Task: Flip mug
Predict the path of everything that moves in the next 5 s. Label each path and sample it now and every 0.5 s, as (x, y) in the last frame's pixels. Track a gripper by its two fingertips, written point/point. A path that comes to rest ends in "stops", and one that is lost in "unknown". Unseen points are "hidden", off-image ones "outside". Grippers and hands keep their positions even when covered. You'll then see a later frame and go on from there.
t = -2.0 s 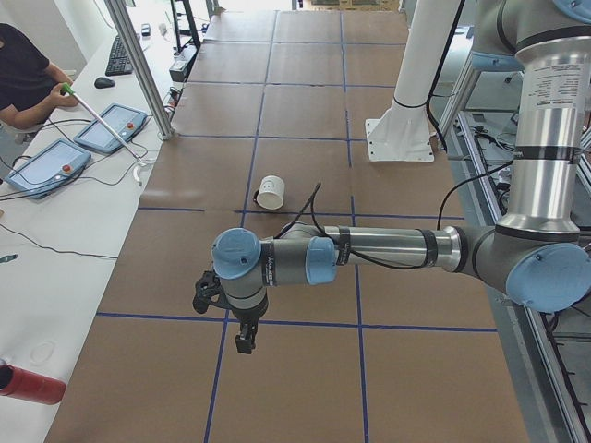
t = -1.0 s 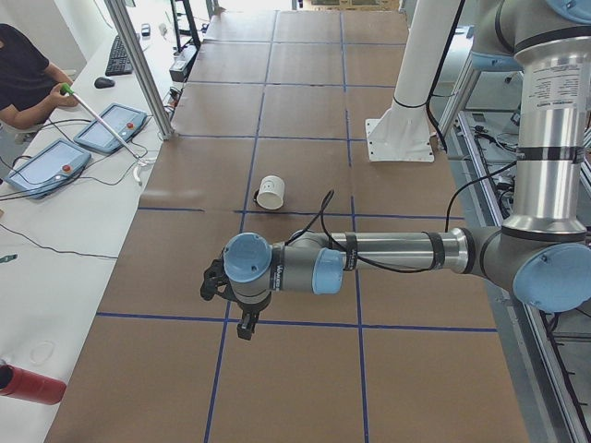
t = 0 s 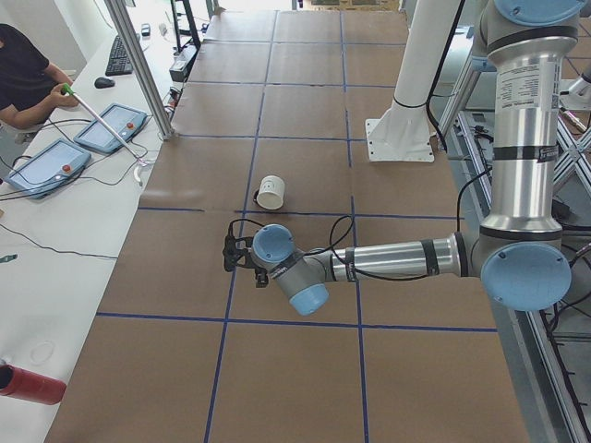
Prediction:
white mug with black handle: (270, 193) (270, 193) (270, 193) (270, 193) (270, 193) (269, 191) (268, 178) (267, 164) (269, 149) (271, 132) (274, 121)
black robot gripper: (261, 285)/(263, 271) (269, 255)/(270, 231) (269, 231)/(270, 210) (269, 208)/(269, 188) (270, 193)/(270, 179) (271, 185)/(271, 178) (270, 171)/(270, 163) (269, 156)/(269, 148) (269, 141)/(270, 134) (271, 125)/(272, 120) (273, 115)/(274, 111)

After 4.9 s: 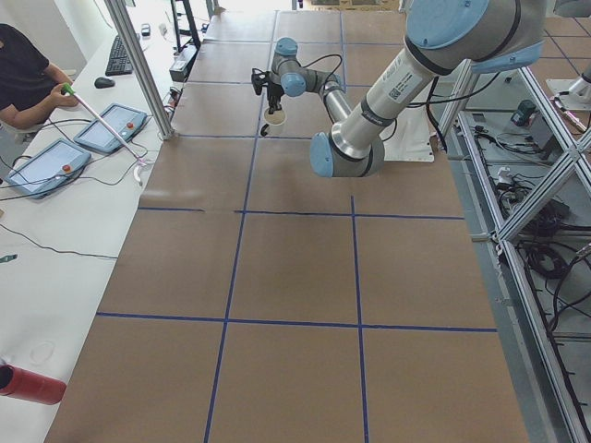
white mug with black handle: (273, 120) (277, 125) (280, 129) stops
black robot gripper: (272, 113)/(273, 110) (275, 118)/(277, 114) (278, 121)/(280, 118) (280, 123)/(282, 119) (282, 125)/(284, 120) (273, 114)/(276, 108) (247, 142)/(251, 136) (207, 201)/(213, 193) (167, 259)/(175, 250) (167, 286)/(175, 277) (183, 299)/(190, 292)

